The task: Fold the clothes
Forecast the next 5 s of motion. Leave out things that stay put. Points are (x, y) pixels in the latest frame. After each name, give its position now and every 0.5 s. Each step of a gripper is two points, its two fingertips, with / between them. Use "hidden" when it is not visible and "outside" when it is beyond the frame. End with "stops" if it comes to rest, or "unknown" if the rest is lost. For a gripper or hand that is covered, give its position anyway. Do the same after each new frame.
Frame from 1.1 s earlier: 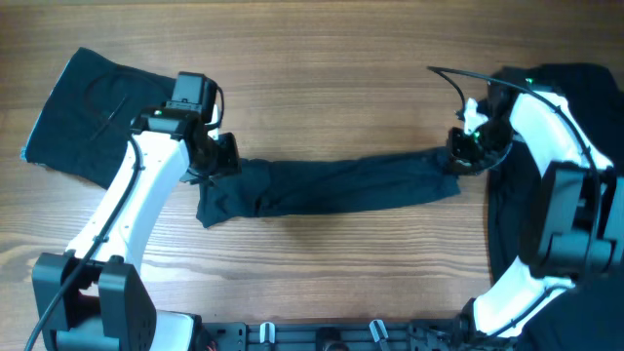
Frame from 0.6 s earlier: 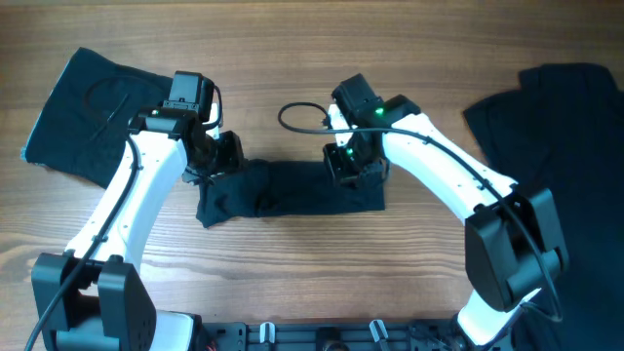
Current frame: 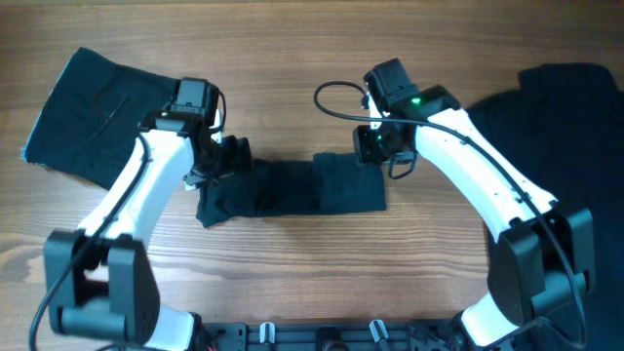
dark teal garment: (291, 188) (290, 186) (259, 180) (285, 179) (303, 178) (307, 187) (312, 198) (289, 176) (243, 122) (144, 90) (102, 113)
robot's left gripper: (211, 178)/(250, 167) (212, 192)/(236, 185) (199, 165)/(206, 162) (334, 179)/(361, 185) (235, 141)/(269, 128) (209, 140)/(242, 122) (211, 143)/(247, 124) (259, 180)/(298, 170) (256, 128)/(257, 128) (46, 102)/(49, 97) (58, 117)/(84, 79)
robot's right gripper: (356, 158)/(381, 156) (366, 160)/(391, 159) (420, 150)/(448, 153) (421, 152)/(451, 154) (354, 169)/(382, 168) (326, 209)/(327, 209) (348, 232)/(371, 231) (365, 198)/(393, 198) (380, 187)/(409, 190) (380, 186)/(409, 188) (363, 157)/(399, 159)

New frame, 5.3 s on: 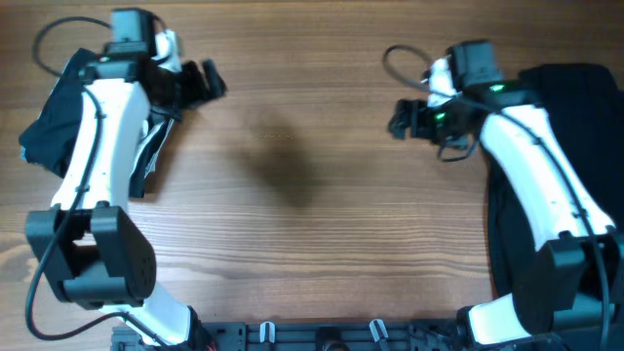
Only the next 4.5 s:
robot's left gripper: (183, 107)/(225, 90) (171, 147)/(220, 135) (151, 185)/(206, 180) (151, 185)/(206, 180) (151, 185)/(206, 180) (151, 185)/(206, 180) (151, 185)/(206, 180) (149, 191)/(200, 184) (154, 189)/(202, 184) (155, 189)/(203, 184)
robot's right gripper: (392, 127)/(433, 135) (452, 122)/(510, 125) (455, 166)/(512, 172) (465, 174)/(523, 177) (424, 189)/(476, 175) (428, 186)/(482, 173) stops

